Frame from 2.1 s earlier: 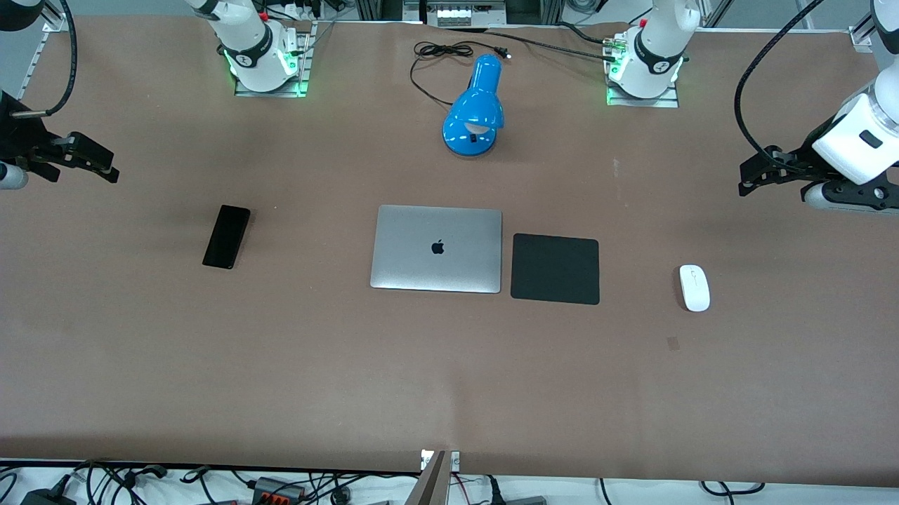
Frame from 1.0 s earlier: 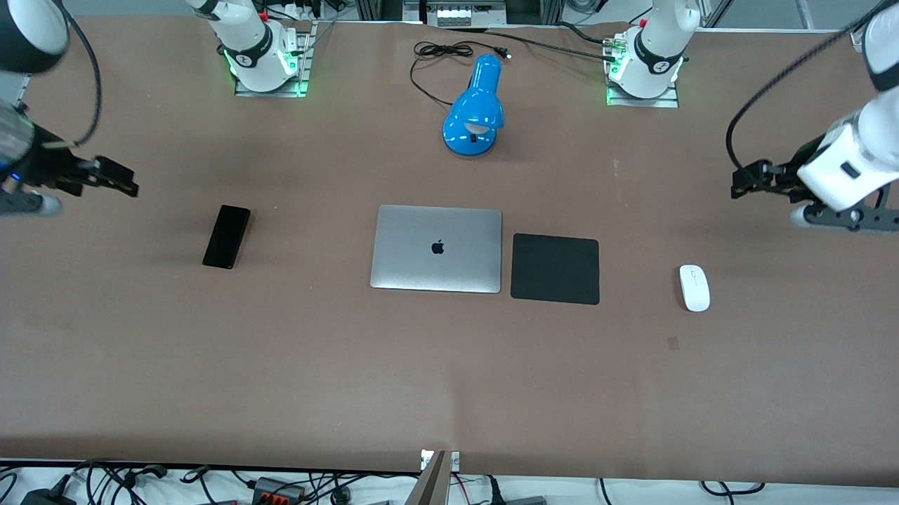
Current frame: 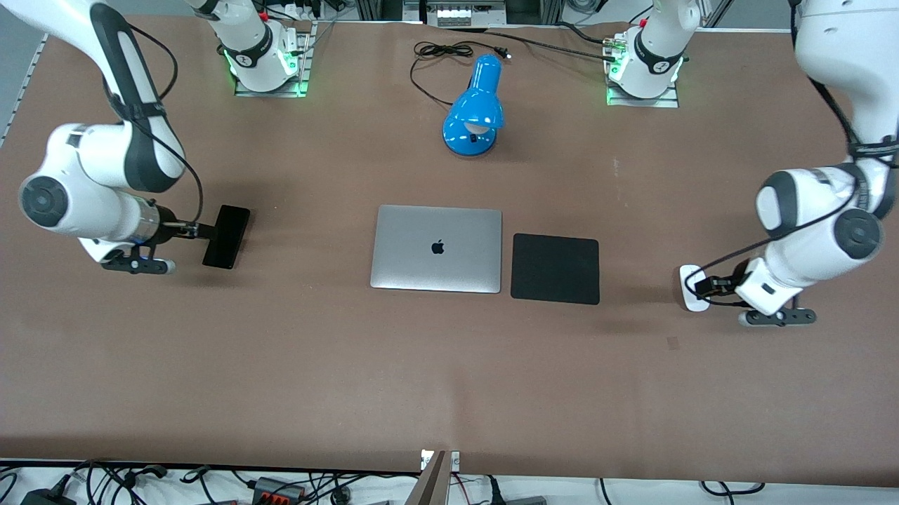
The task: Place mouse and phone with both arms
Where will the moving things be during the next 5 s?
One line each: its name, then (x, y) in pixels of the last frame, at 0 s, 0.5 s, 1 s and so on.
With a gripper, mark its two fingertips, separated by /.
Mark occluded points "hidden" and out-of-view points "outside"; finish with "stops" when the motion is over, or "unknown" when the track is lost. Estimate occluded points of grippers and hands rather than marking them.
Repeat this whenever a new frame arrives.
black smartphone: (226, 237) (226, 237) (226, 237) (226, 237) (226, 237) (228, 237) (238, 239) (269, 238) (308, 239) (330, 243) (339, 243)
white computer mouse: (694, 288) (694, 289) (695, 289) (695, 290) (684, 289) (594, 274) hidden hidden (559, 269) stops
robot's left gripper: (698, 296)/(737, 295) (678, 297)/(715, 296) (678, 298)/(711, 297) (684, 302)/(707, 301) (674, 301)/(699, 302) (575, 282)/(599, 286) (555, 280)/(580, 283) (544, 279)/(568, 281) (544, 278)/(568, 280) (543, 282)/(580, 284) (586, 287)/(629, 285)
robot's right gripper: (174, 231)/(212, 235) (197, 233)/(231, 241) (204, 234)/(237, 244) (207, 234)/(239, 244) (209, 233)/(241, 243) (214, 234)/(241, 242) (222, 235)/(250, 241) (245, 238)/(275, 241) (294, 236)/(323, 237) (322, 242)/(350, 246) (332, 240)/(359, 243)

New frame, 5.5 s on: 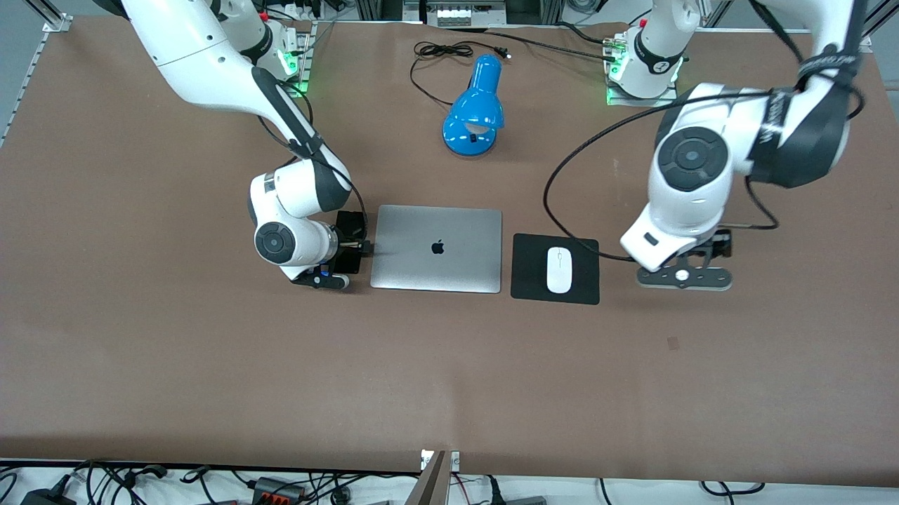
robot's left gripper: (649, 257)/(703, 258) (694, 220)/(746, 218) (740, 210)/(792, 215) (755, 179)/(814, 185) stops
robot's right gripper: (333, 241)/(361, 244) (322, 249)/(357, 254) (238, 250)/(284, 255) (155, 261)/(206, 262) (78, 254)/(134, 257) (37, 234)/(98, 236) (40, 215)/(99, 217) (62, 197)/(118, 198) (64, 195)/(119, 196) (61, 194)/(117, 196) (56, 189)/(111, 191)

